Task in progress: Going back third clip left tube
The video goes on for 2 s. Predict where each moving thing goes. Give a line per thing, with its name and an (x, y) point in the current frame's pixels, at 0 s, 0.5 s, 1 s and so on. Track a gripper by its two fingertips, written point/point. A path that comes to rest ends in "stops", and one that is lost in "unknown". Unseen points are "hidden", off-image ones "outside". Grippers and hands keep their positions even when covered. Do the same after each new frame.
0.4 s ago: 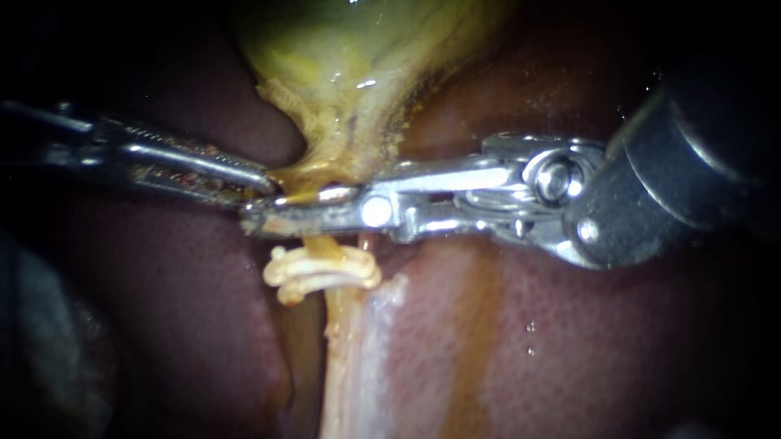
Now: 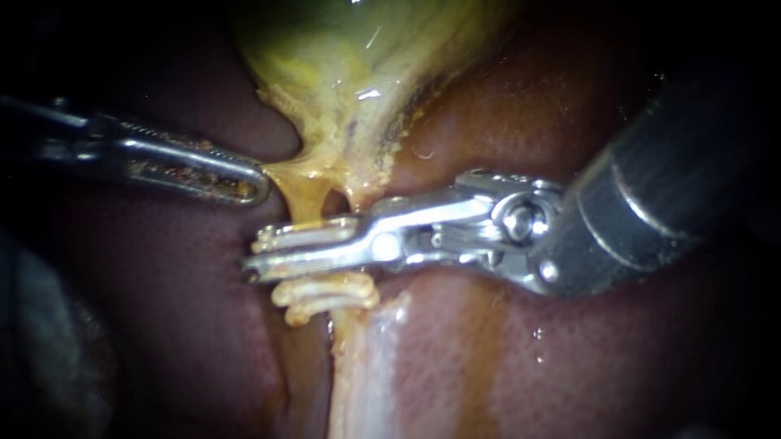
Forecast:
white surgical clip: (305, 234) (306, 234) (305, 237) (304, 235) (325, 246)
yellow cystic duct: (317, 250) (317, 250) (317, 252) (317, 252) (334, 259)
left gripper: (267, 177)/(262, 196) (267, 177)/(262, 196) (265, 177)/(260, 196) (265, 177)/(260, 196) (298, 185)/(292, 204)
right gripper: (242, 268)/(254, 241) (271, 259)/(299, 199) (370, 288)/(377, 210) (489, 295)/(484, 212) (500, 295)/(497, 211)

